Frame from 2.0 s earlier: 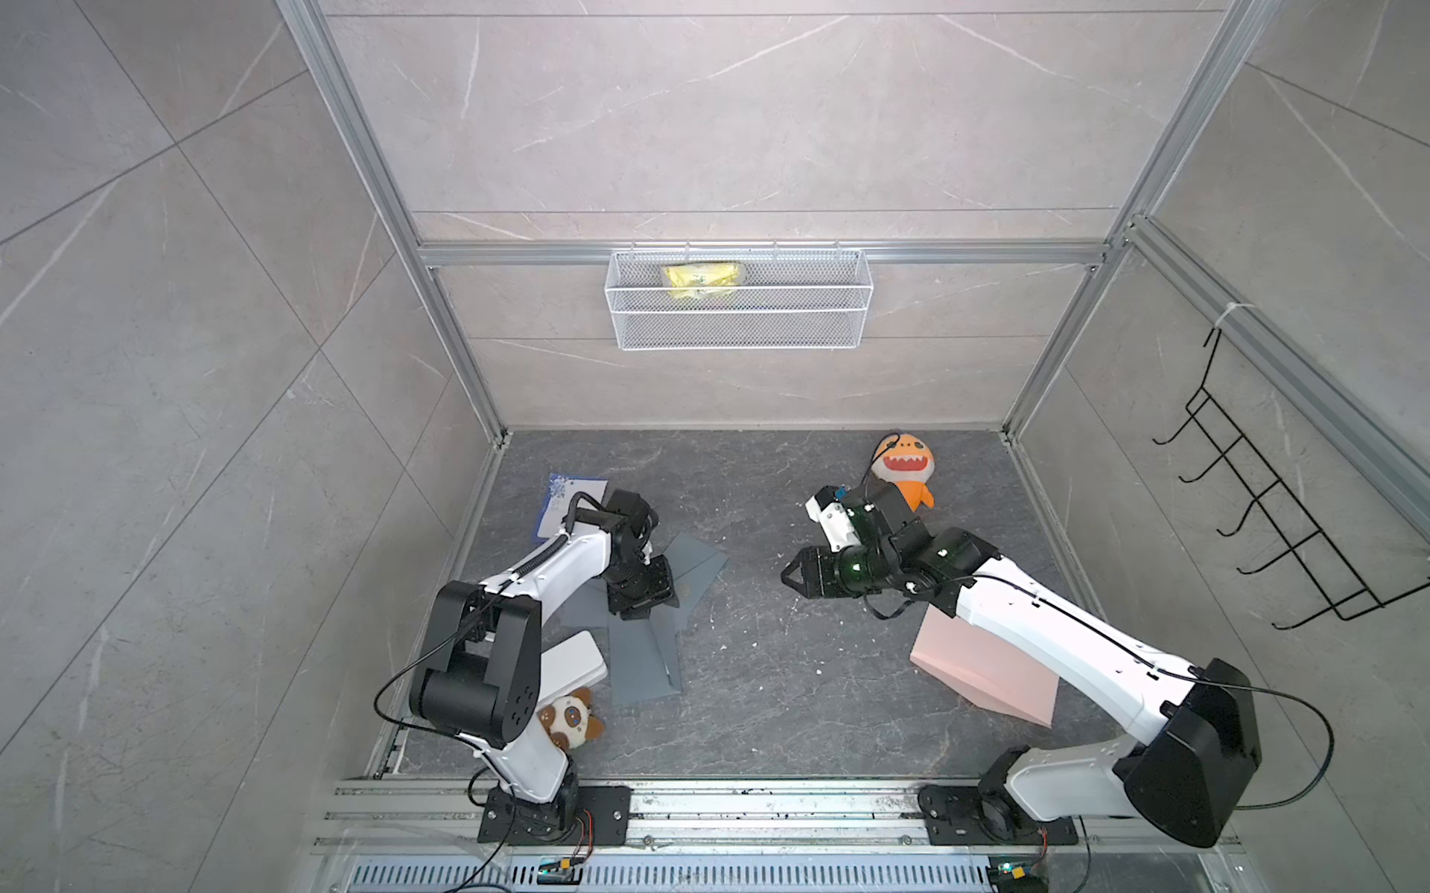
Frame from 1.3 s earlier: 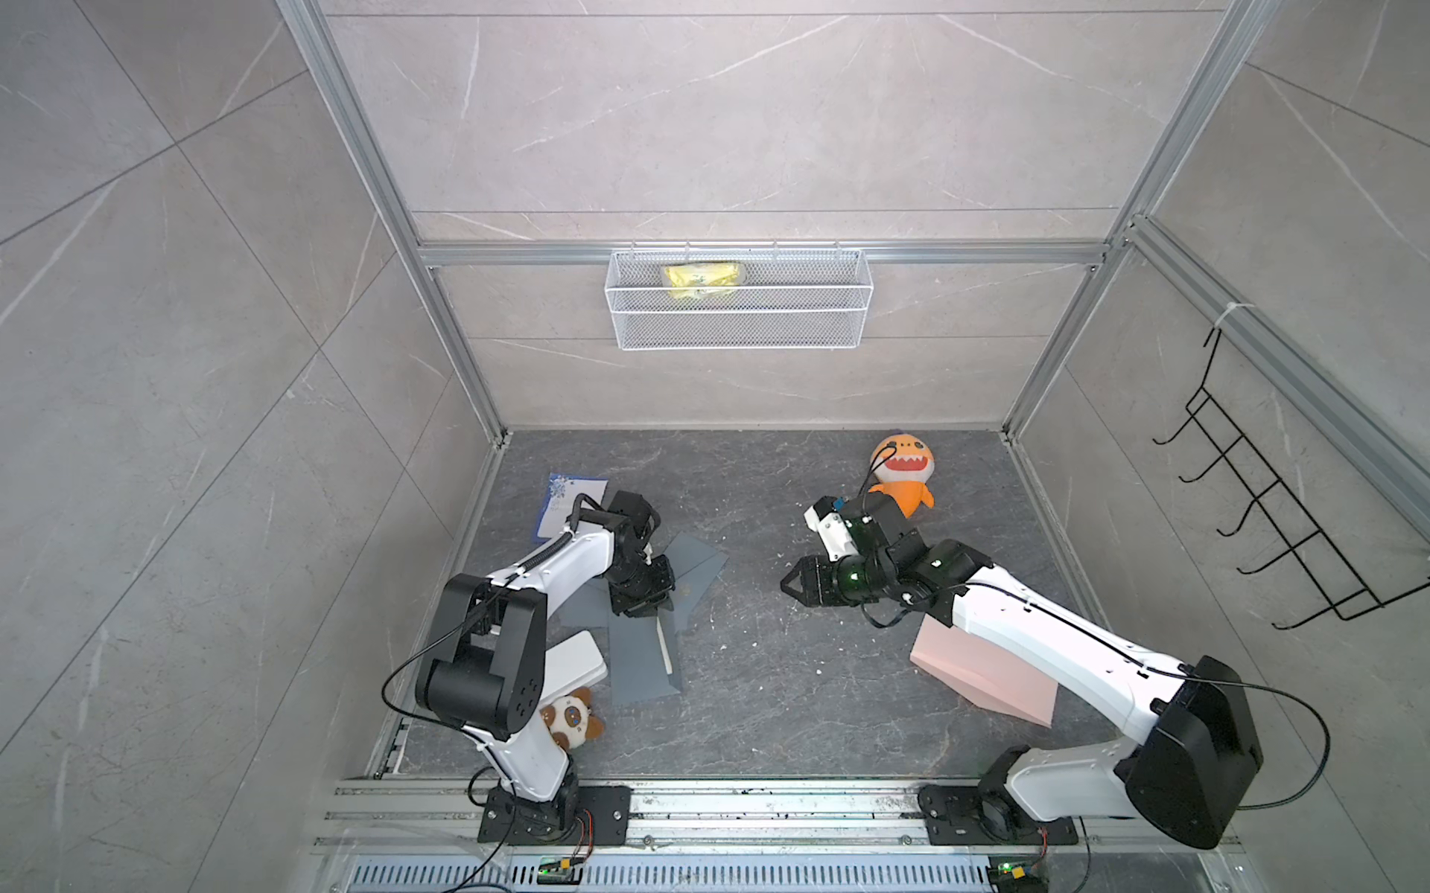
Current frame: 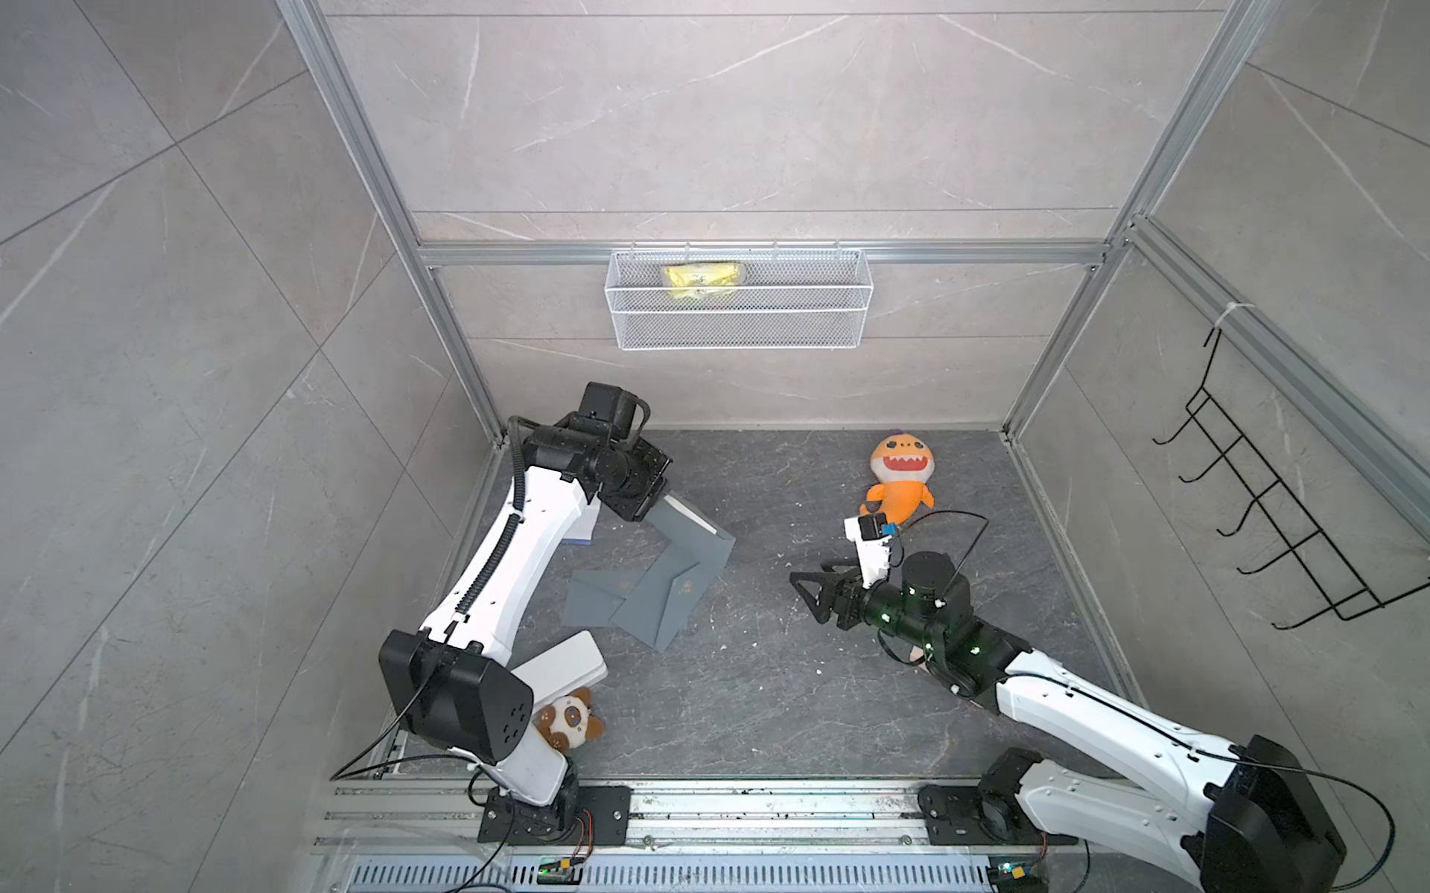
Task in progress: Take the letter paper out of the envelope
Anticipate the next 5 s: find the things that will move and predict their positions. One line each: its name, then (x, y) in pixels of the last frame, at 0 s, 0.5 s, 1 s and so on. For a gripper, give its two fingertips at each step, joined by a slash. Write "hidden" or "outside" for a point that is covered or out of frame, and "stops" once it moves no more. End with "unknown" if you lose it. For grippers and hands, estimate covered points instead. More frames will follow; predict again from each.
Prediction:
grey envelope with open flap: (688, 534) (705, 516) (713, 518) (715, 522) (723, 502) (755, 449) (769, 427) (765, 428) (763, 438) (766, 461) (779, 457)
cream letter paper: (688, 529) (705, 514) (713, 516) (717, 518) (727, 497) (757, 448) (769, 429) (765, 430) (762, 440) (764, 463) (776, 460)
robot's left gripper: (667, 489)/(667, 489) (678, 479)/(678, 479) (689, 481)/(689, 481) (694, 482)/(694, 482) (695, 475)/(706, 446) (671, 446)/(691, 408) (744, 467)/(762, 440) (760, 444)/(763, 440) (753, 439)/(753, 438) (755, 470)/(755, 470) (767, 466)/(767, 465)
robot's right gripper: (791, 576)/(821, 564) (768, 561)/(796, 539) (736, 543)/(757, 522) (733, 525)/(739, 519) (740, 517)/(742, 516) (784, 457)/(785, 458) (797, 439)/(796, 441) (787, 447)/(787, 449) (793, 447)/(793, 471) (811, 476)/(838, 486) (816, 503)/(845, 505)

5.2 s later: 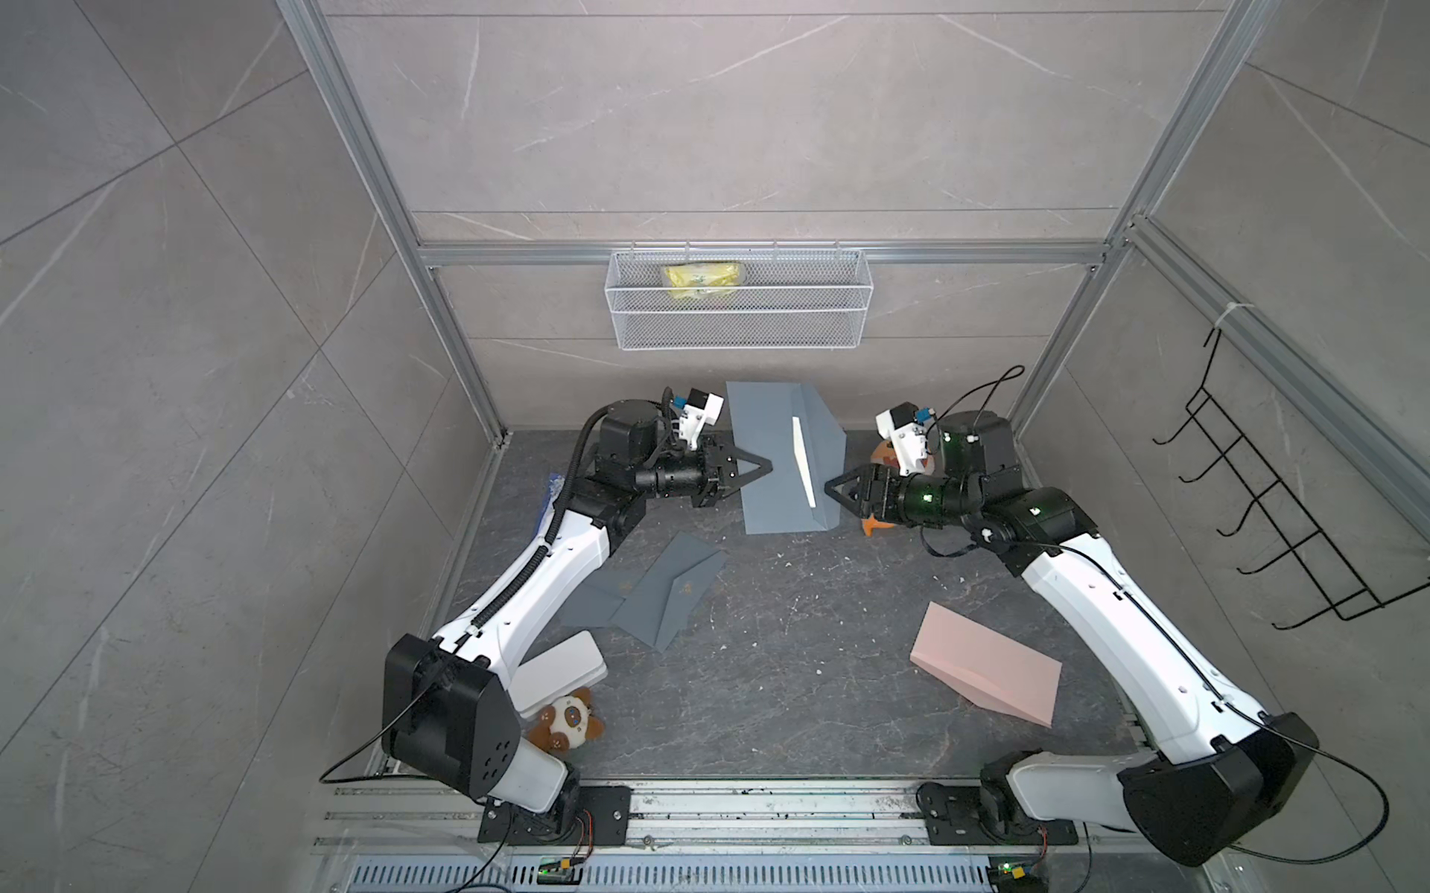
grey envelope with open flap: (784, 458) (784, 446) (787, 441) (792, 440) (795, 442) (799, 444) (798, 448) (853, 420) (852, 417) (824, 431) (809, 441)
cream letter paper: (780, 462) (781, 450) (784, 445) (787, 444) (790, 445) (793, 446) (791, 450) (846, 426) (850, 426) (824, 435) (809, 442)
robot's left gripper: (769, 467)/(769, 467) (773, 454)/(773, 454) (774, 446)/(774, 446) (777, 449)/(778, 448) (781, 449)/(781, 449) (783, 452)/(783, 452) (779, 458)/(781, 453) (740, 453)/(761, 427) (804, 439)/(837, 418) (805, 456)/(840, 441) (796, 461)/(822, 451)
robot's right gripper: (825, 489)/(850, 493) (831, 477)/(843, 490) (825, 465)/(824, 481) (815, 461)/(811, 477) (813, 465)/(808, 480) (810, 470)/(808, 478) (807, 473)/(807, 475) (860, 452)/(862, 453) (859, 453)/(861, 453) (836, 465)/(839, 464) (823, 474)/(825, 473)

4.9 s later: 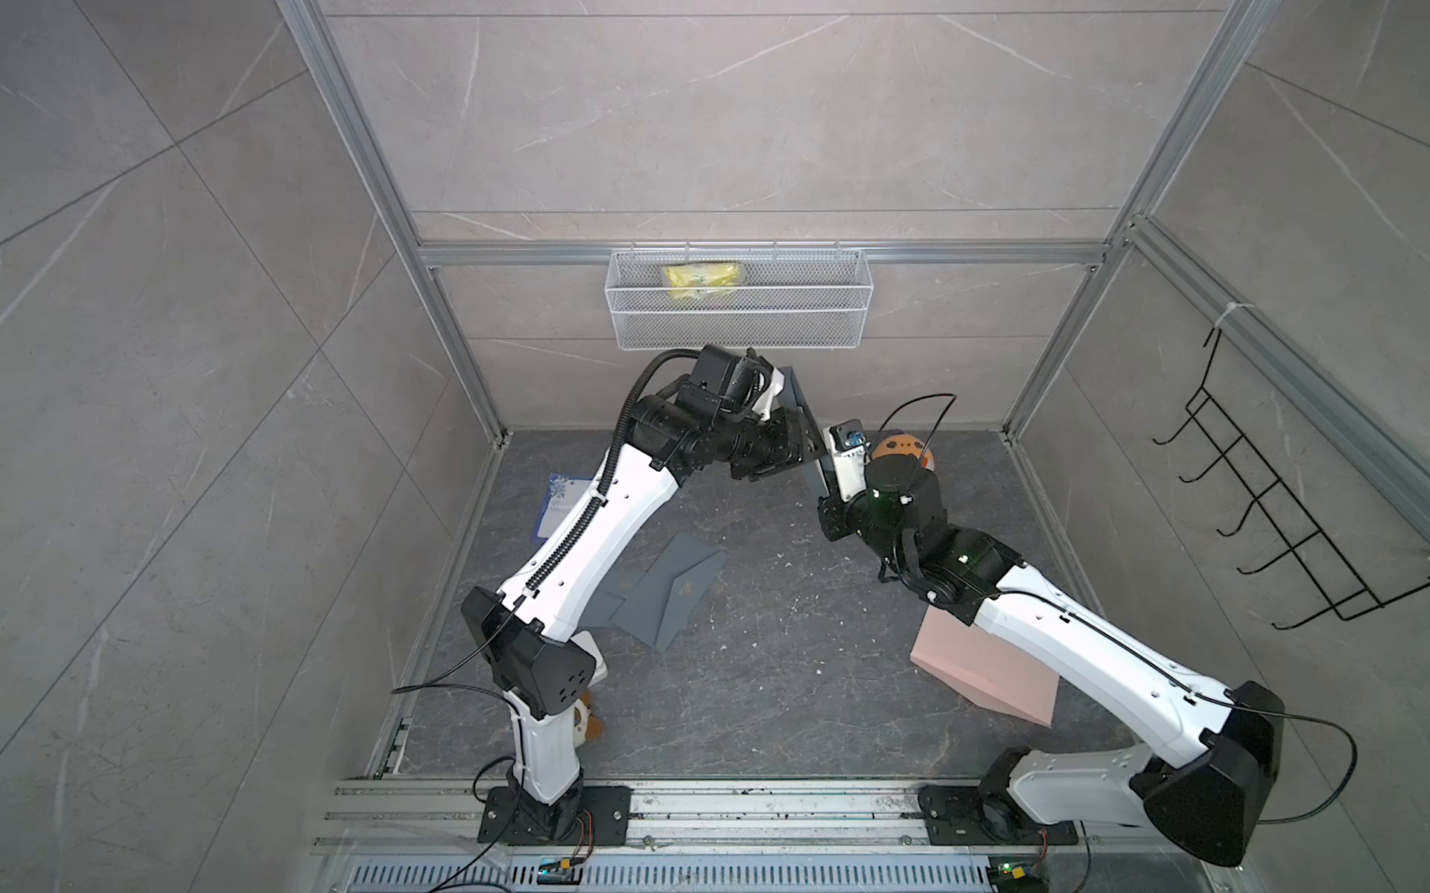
grey envelope with open flap: (811, 440) (802, 444) (802, 444) (802, 444) (805, 446) (818, 454) (866, 473) (954, 500) (946, 555) (946, 564) (947, 551)
cream letter paper: (811, 442) (802, 444) (802, 444) (802, 444) (805, 445) (815, 440) (819, 425) (804, 411) (802, 443) stops
robot's left gripper: (798, 461)/(826, 450) (794, 460)/(814, 452) (799, 458)/(806, 455) (801, 458)/(802, 458) (806, 460)/(806, 460) (818, 444)/(819, 444) (817, 409)/(817, 409) (797, 417)/(797, 416) (794, 451)/(794, 450) stops
robot's right gripper: (824, 473)/(826, 472) (818, 478)/(820, 476) (816, 479)/(819, 478) (816, 480)/(818, 479) (818, 483)/(821, 482) (826, 498)/(828, 497) (857, 501)/(859, 501) (939, 524)/(941, 526) (943, 549)/(943, 551) (942, 570)/(943, 585) (944, 569)/(950, 598)

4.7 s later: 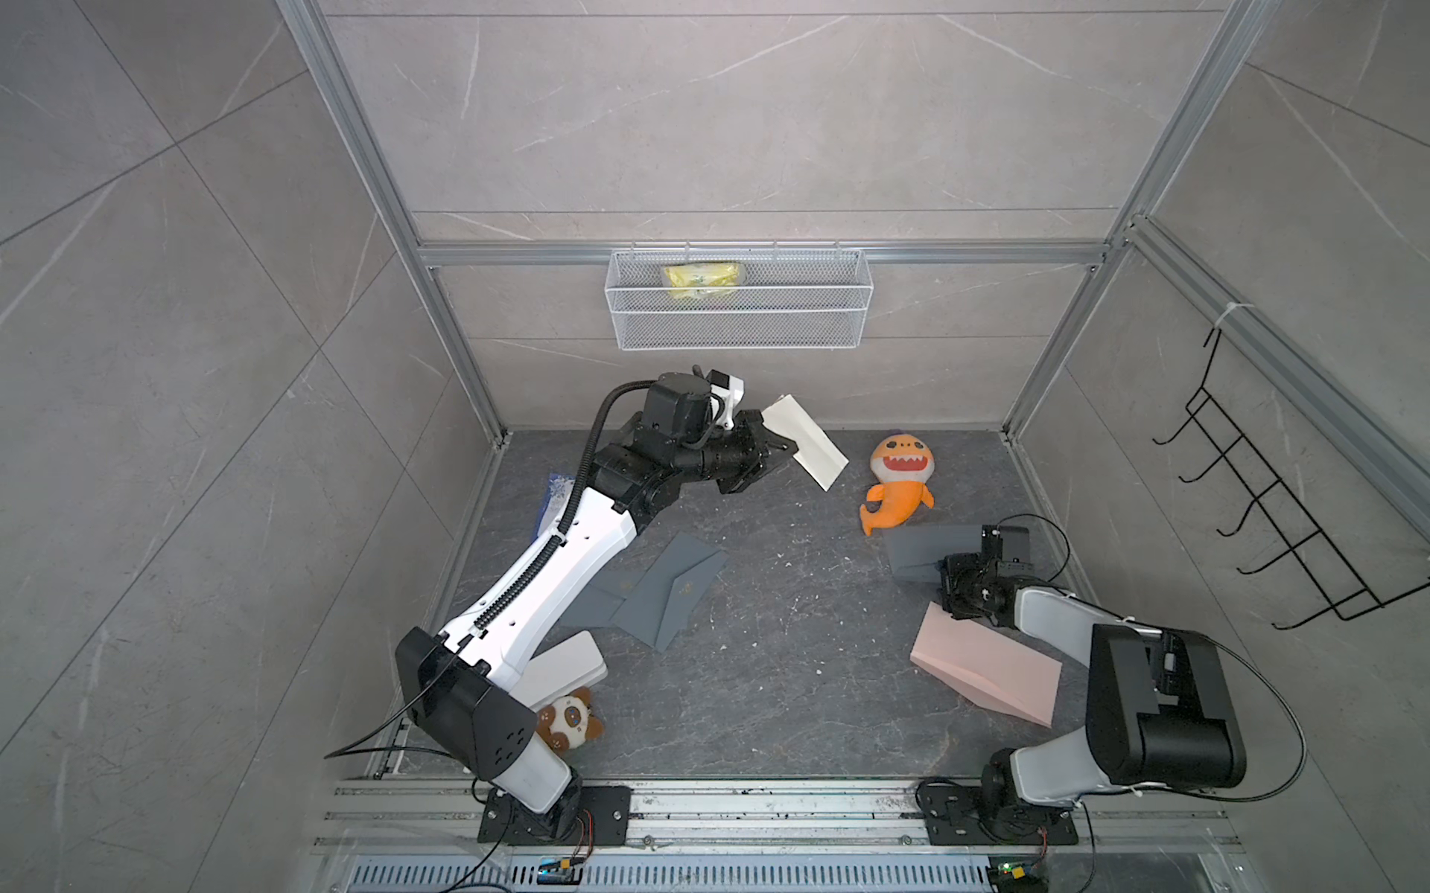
cream letter paper: (804, 442) (807, 442) (773, 438) (782, 455) (786, 466) (789, 467) (791, 462) (793, 467) (793, 465) (799, 462) (821, 443)
robot's left gripper: (795, 448)/(795, 447) (797, 447)/(797, 446) (767, 440)/(767, 440) (769, 455)/(769, 455) (773, 465)/(773, 465) (775, 465)/(775, 465) (775, 464)/(775, 463) (776, 466)/(776, 466) (781, 467)/(781, 466) (788, 468)/(788, 467) (779, 480)/(793, 446)
robot's right gripper: (938, 568)/(940, 590) (950, 555)/(960, 586) (894, 451)/(907, 484) (845, 473)/(853, 504) (823, 463)/(830, 492) (819, 458)/(825, 486) (820, 442)/(826, 470) (819, 443)/(825, 470) (806, 443)/(809, 470) (796, 447)/(797, 467) (807, 464)/(808, 466)

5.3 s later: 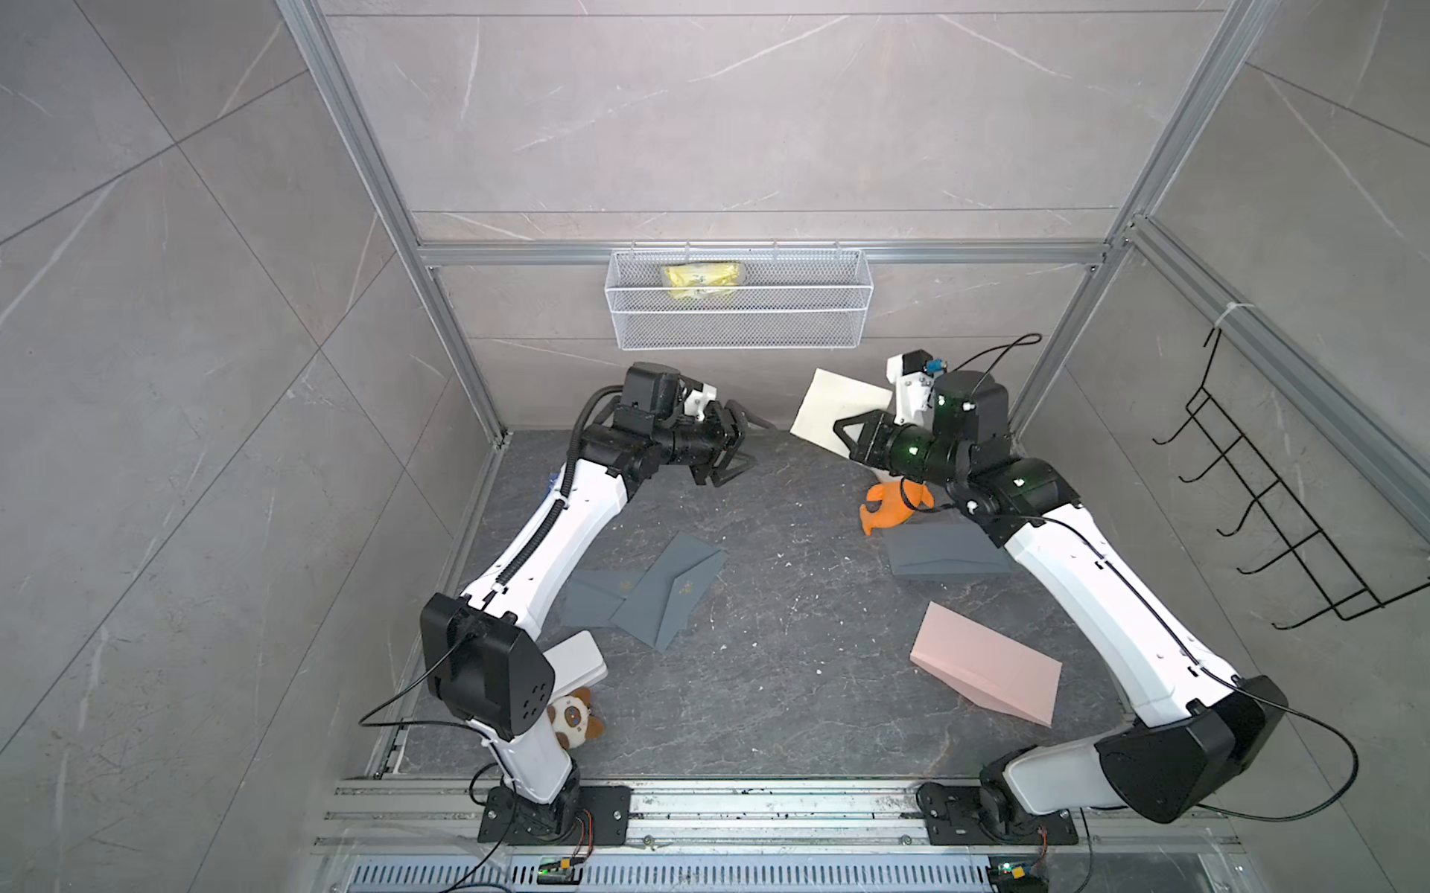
cream letter paper: (842, 415) (809, 422) (789, 440) (777, 454) (775, 457) (749, 456) (697, 469) (666, 487) hidden (653, 493) (650, 493)
robot's left gripper: (758, 460)/(776, 431) (738, 441)/(760, 431) (753, 452)/(766, 447) (760, 457)/(766, 455) (759, 458)/(760, 458) (745, 459)/(745, 459) (698, 457)/(698, 456) (649, 480)/(649, 480) (650, 486)/(651, 486) (671, 489)/(671, 489) (665, 491)/(665, 491)
robot's right gripper: (835, 427)/(837, 428) (806, 432)/(808, 432) (787, 437)/(787, 437) (779, 435)/(779, 436) (778, 437)/(778, 438) (801, 432)/(816, 439) (846, 436)/(868, 442) (844, 451)/(864, 455) (845, 467)/(865, 472) (851, 483)/(871, 487) (853, 488)/(873, 492)

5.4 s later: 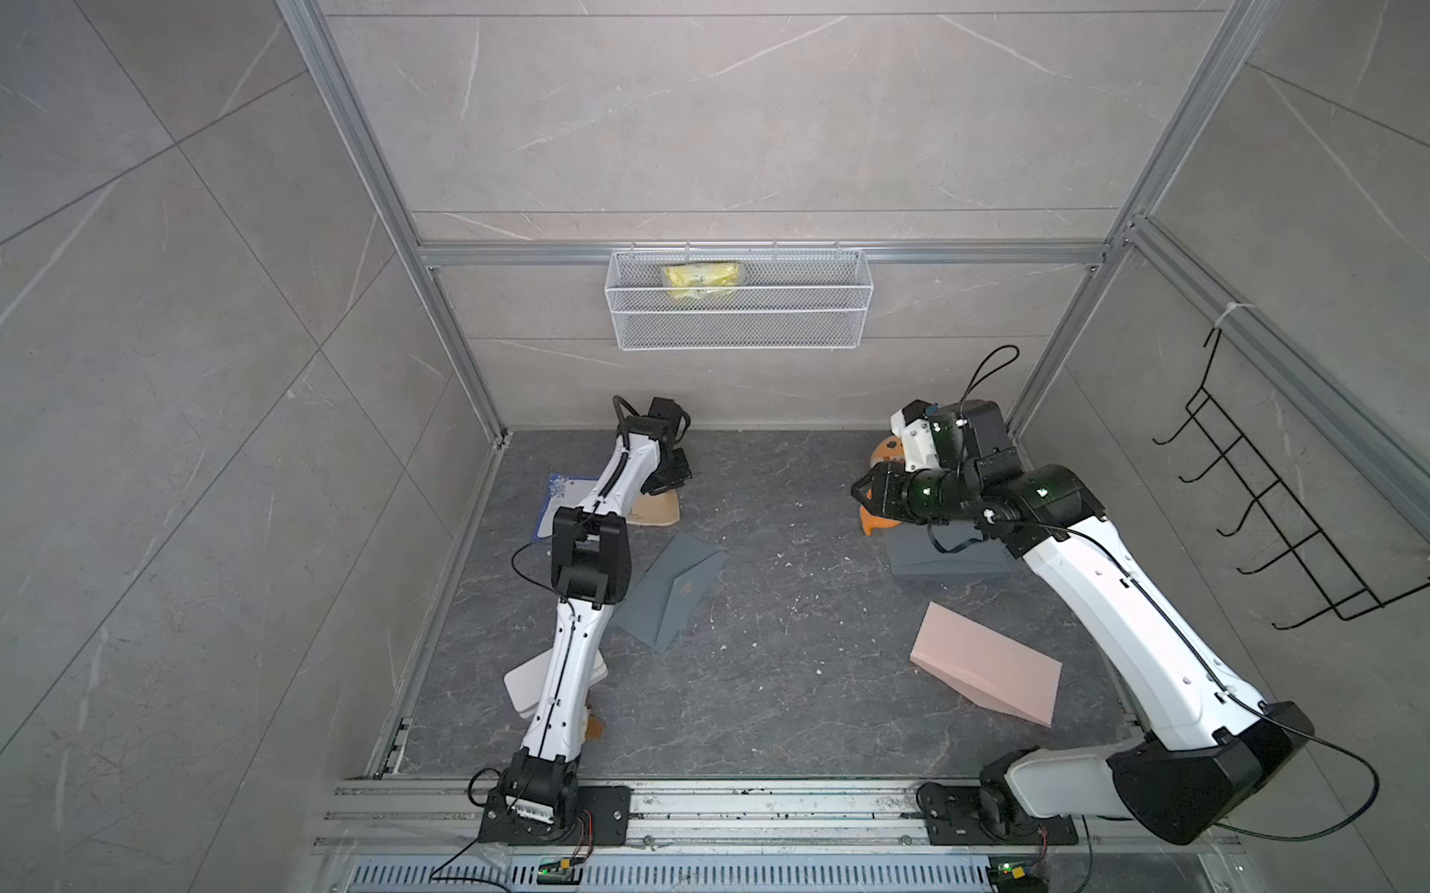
grey envelope: (668, 592) (668, 592) (668, 592) (668, 592) (668, 592) (668, 592) (668, 593) (700, 548) (724, 512) stops
robot's left gripper: (665, 488)/(674, 485) (664, 489)/(687, 480) (653, 480)/(690, 466) (665, 516)/(696, 508) (664, 588)/(695, 581) (670, 595)/(696, 591) (692, 591)/(692, 591) (712, 531)/(712, 531) (723, 452)/(723, 452) stops
robot's right gripper: (853, 490)/(873, 494) (852, 495)/(873, 501) (854, 502)/(878, 510) (832, 530)/(855, 537) (789, 610)/(810, 612) (785, 618)/(812, 622) (783, 615)/(815, 622) (799, 597)/(834, 590) (775, 566)/(815, 546) (742, 511)/(772, 496) (750, 493)/(752, 492)

